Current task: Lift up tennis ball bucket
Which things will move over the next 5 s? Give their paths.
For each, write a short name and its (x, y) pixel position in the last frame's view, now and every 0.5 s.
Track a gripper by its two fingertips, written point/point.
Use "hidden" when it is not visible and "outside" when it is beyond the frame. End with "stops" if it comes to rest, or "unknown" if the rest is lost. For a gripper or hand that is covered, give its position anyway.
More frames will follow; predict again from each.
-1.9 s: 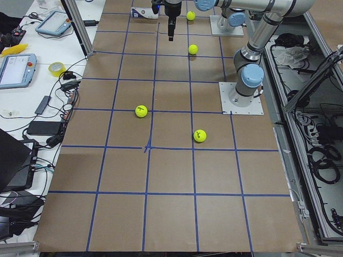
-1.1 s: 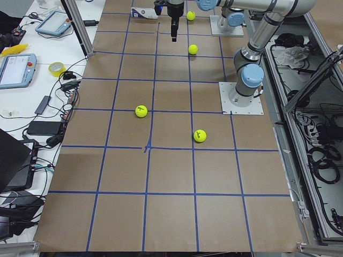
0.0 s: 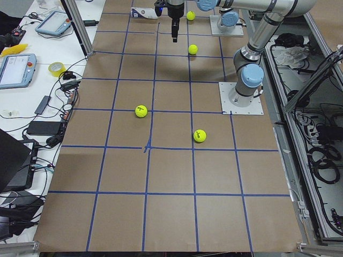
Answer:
robot's left gripper: (175, 43)/(176, 32) (175, 43)/(177, 32) (176, 43)/(177, 32) (176, 43)/(177, 32) (175, 44)/(176, 33) (174, 46)/(175, 37) (174, 52)/(174, 41) (174, 57)/(173, 46) (174, 60)/(172, 49) stops
robot's right gripper: outside (132, 8)/(135, 1) (132, 12)/(135, 6) (134, 16)/(137, 9) stops

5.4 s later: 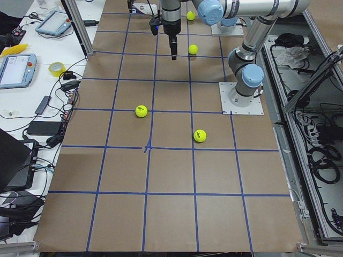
clear tennis ball can with white label: (144, 9) (144, 18) (144, 27) (144, 37) (147, 45) (151, 54) (152, 56) stops
robot's left gripper: (174, 60)/(173, 49) (175, 60)/(174, 49) (176, 60)/(174, 49) (176, 60)/(174, 49) (176, 60)/(174, 49) (176, 60)/(174, 49) (176, 61)/(174, 50) (175, 61)/(174, 50) (171, 63)/(170, 51) (158, 62)/(157, 48) (150, 63)/(149, 49)
robot's right gripper: (132, 13)/(133, 8) (134, 19)/(133, 14) (142, 36)/(137, 31) (148, 44)/(140, 41) (154, 60)/(144, 58) (157, 63)/(147, 62) (160, 63)/(149, 63) (160, 61)/(148, 60) (154, 45)/(142, 43) (151, 33)/(140, 29) (147, 19)/(138, 15)

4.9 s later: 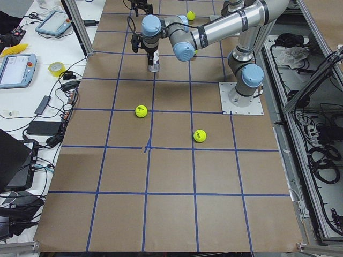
clear tennis ball can with white label: (153, 57) (153, 57) (153, 57) (153, 57) (153, 57) (147, 51) (140, 44) (132, 39) (133, 46) (133, 53) (134, 57)
robot's left gripper: (151, 63)/(151, 49) (149, 64)/(148, 50) (152, 68)/(151, 54) (154, 66)/(154, 53) (156, 67)/(155, 54) (153, 62)/(152, 58) (141, 49)/(140, 48) (130, 39)/(129, 38) (136, 44)/(136, 43) stops
robot's right gripper: (149, 22)/(138, 18) (145, 16)/(138, 10) (145, 10)/(142, 2) (146, 2)/outside outside outside stops

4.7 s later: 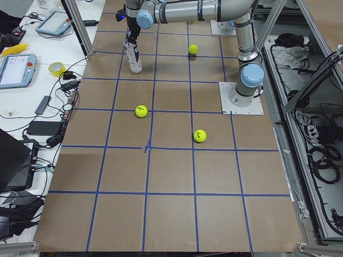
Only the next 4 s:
robot's left gripper: (134, 45)/(135, 45) (135, 46)/(136, 45) (135, 46)/(136, 45) (134, 44)/(137, 40) (134, 41)/(140, 33) (138, 39)/(144, 30) (145, 46)/(149, 35) (156, 50)/(157, 39) (160, 48)/(161, 37)

